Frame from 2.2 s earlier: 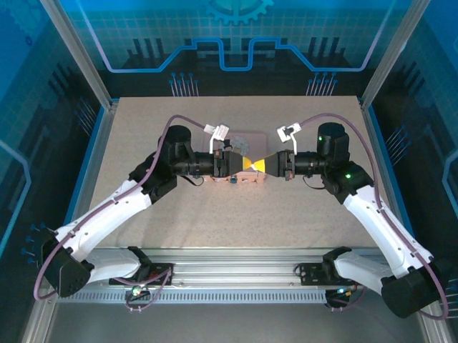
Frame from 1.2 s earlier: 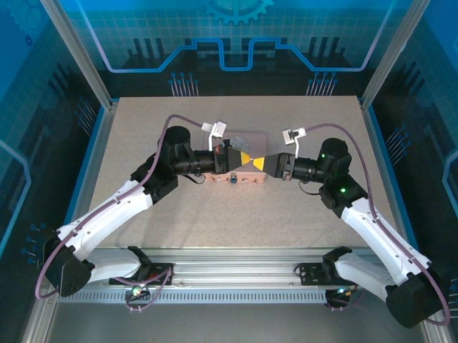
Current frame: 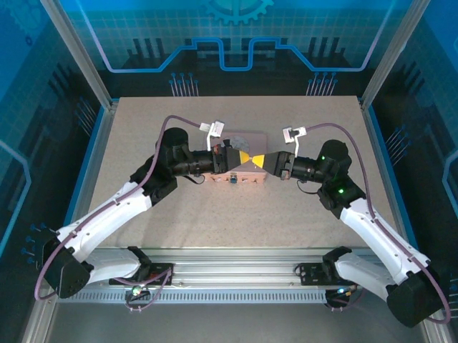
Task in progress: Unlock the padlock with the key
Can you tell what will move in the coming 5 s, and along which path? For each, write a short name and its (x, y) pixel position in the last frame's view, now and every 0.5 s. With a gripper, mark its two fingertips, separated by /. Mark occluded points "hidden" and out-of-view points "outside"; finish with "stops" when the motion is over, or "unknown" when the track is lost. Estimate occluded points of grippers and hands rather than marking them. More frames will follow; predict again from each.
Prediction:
small silver key: (250, 158) (250, 145) (250, 131) (250, 121) hidden hidden hidden hidden hidden hidden hidden
robot's left gripper: (248, 157)/(248, 157) (233, 162)/(244, 158) (219, 192)/(238, 191) (226, 185)/(245, 189) (228, 183)/(247, 188) (231, 182)/(249, 188) (235, 182)/(248, 186) (238, 184)/(248, 188) (233, 184)/(246, 188) (240, 185)/(248, 189) (243, 187)/(250, 189)
robot's right gripper: (255, 159)/(255, 159) (263, 154)/(263, 154) (262, 132)/(262, 132) (253, 119)/(253, 119) (250, 114)/(251, 114) (246, 122)/(246, 122) (241, 129)/(242, 129) (241, 131)/(241, 131) stops

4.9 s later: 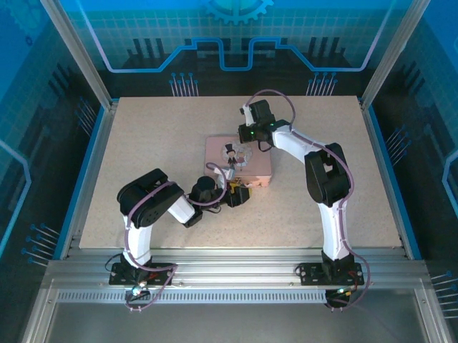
small silver key: hidden hidden hidden hidden hidden hidden (288, 159) (281, 179) (269, 188) (266, 180) (262, 180)
robot's left gripper: (243, 187)/(251, 189) (242, 187)/(247, 188) (240, 187)/(241, 188) (240, 186)/(241, 186) (241, 187)/(242, 186) (242, 186)/(243, 185) (244, 181)/(245, 180) (244, 181)/(246, 180) (244, 180)/(246, 180) (245, 177)/(247, 177) (246, 176)/(247, 175)
robot's right gripper: (241, 133)/(241, 133) (241, 134)/(242, 134) (241, 135)/(242, 134) (250, 128)/(250, 128) (277, 137)/(277, 137) (290, 148)/(291, 148) (293, 161)/(293, 161) (286, 180)/(286, 180) (273, 190)/(273, 190) (270, 181)/(270, 181) (265, 184)/(265, 184)

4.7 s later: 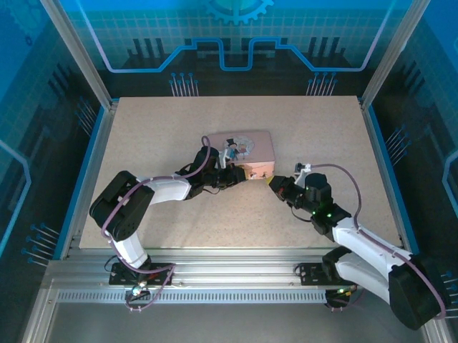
pink tin box: (240, 156) (240, 155) (240, 155) (240, 154) (240, 153) (240, 152) (240, 151) (238, 149) (235, 148) (233, 147) (232, 147)
small silver key: (266, 177) (260, 182) (256, 183) (251, 180) (250, 179) (249, 178) (249, 177) (248, 175) (246, 174) (244, 172) (243, 171)
robot's left gripper: (245, 177)/(247, 176) (246, 176)/(247, 175) (246, 175)/(248, 174) (247, 174)/(248, 174) (247, 173)/(248, 173) (247, 173)/(249, 172) (248, 172)/(249, 171) (247, 170)/(248, 169) (246, 169)/(247, 168) stops
robot's right gripper: (268, 180)/(268, 180) (262, 185)/(263, 185) (259, 184)/(259, 185) (254, 182)/(254, 182) (253, 182)/(253, 183) (252, 181)/(252, 181) (254, 179)/(254, 179) (251, 177)/(251, 178) (249, 176)/(249, 176) (246, 173)/(246, 173) (245, 172)/(245, 173)

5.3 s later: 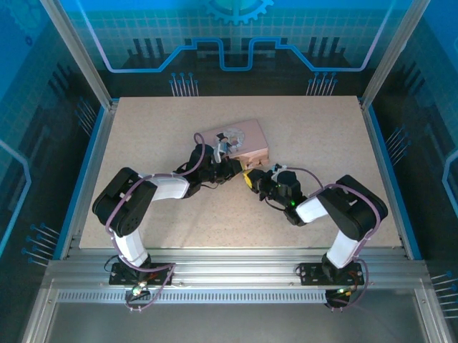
pink tin box: (232, 147) (238, 153) (238, 154) (238, 155) (239, 155) (240, 154) (239, 155) (237, 156) (231, 161) stops
small silver key: (243, 171) (250, 177) (250, 180) (250, 182) hidden hidden hidden hidden hidden hidden hidden
robot's left gripper: (243, 169)/(244, 168) (245, 176)/(246, 176) (245, 177)/(246, 177) (245, 178)/(246, 177) (245, 178)/(247, 177) (246, 177)/(247, 176) (246, 177)/(247, 176) (243, 182)/(244, 181) (236, 188)/(239, 186) (234, 188)/(235, 188) (235, 188)/(236, 188)
robot's right gripper: (245, 173)/(245, 174) (254, 171)/(256, 178) (264, 179)/(272, 181) (249, 189)/(259, 187) (244, 184)/(253, 181) (243, 185)/(251, 182) (247, 183)/(247, 183) (244, 188)/(244, 188) (239, 195)/(239, 195) (237, 195)/(238, 195) (237, 196)/(244, 193)

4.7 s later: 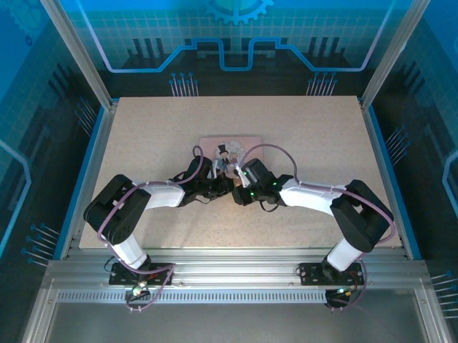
robot's left gripper: (234, 188)/(235, 188) (236, 188)/(236, 187) (236, 187)/(237, 186) (233, 188)/(235, 187) (224, 192)/(230, 189) (218, 189)/(226, 185) (225, 192)/(231, 189) (232, 187)/(232, 187) stops

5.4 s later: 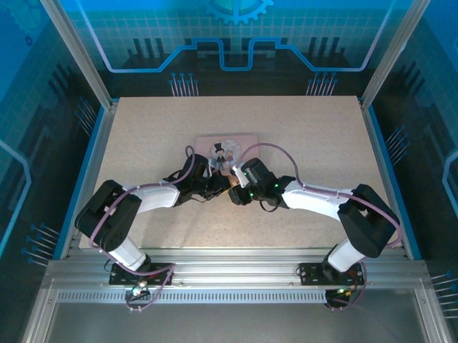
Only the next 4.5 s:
robot's left gripper: (231, 186)/(231, 186) (231, 186)/(231, 185) (231, 185)/(231, 185) (230, 185)/(230, 185) (226, 187)/(227, 187) (226, 188)/(227, 187) (226, 187)/(227, 187) (221, 191)/(228, 187) (214, 189)/(221, 184) (202, 195)/(215, 187)
robot's right gripper: (231, 194)/(238, 190) (230, 192)/(236, 188) (230, 192)/(235, 188) (230, 191)/(234, 189) (228, 194)/(228, 193) stops

